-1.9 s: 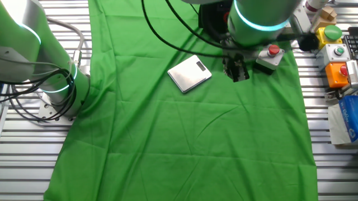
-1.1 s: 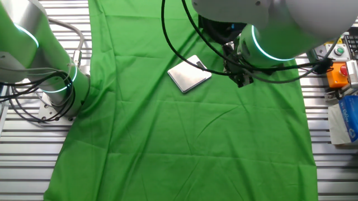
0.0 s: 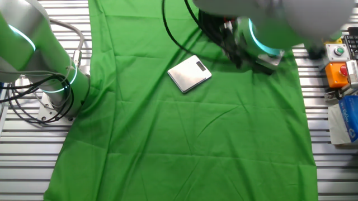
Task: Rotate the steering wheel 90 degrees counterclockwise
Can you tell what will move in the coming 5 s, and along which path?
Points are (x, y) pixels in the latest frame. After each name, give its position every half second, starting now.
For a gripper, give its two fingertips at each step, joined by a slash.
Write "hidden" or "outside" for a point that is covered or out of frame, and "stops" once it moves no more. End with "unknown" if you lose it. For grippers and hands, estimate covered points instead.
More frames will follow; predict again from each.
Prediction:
gripper: (225, 49)/(225, 49) (227, 25)/(227, 25) (228, 14)/(228, 14) (226, 14)/(226, 14) (227, 14)/(227, 14) (227, 14)/(227, 14) (227, 14)/(227, 14) (227, 13)/(227, 13) (236, 7)/(236, 7) outside outside

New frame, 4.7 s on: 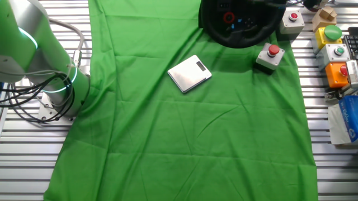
gripper: outside outside outside outside outside outside outside outside outside outside (216, 5)/(216, 5)

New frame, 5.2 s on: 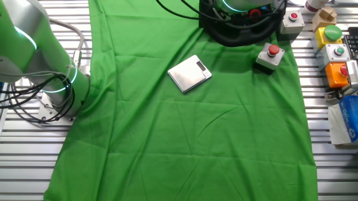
gripper: (216, 4)/(216, 4) outside (224, 5)/(224, 5) (226, 15)/(226, 15) (226, 16)/(226, 16) (226, 16)/(226, 16) (226, 16)/(226, 16) (220, 31)/(220, 31) (219, 55)/(219, 55) (219, 60)/(219, 60) (219, 60)/(219, 60)

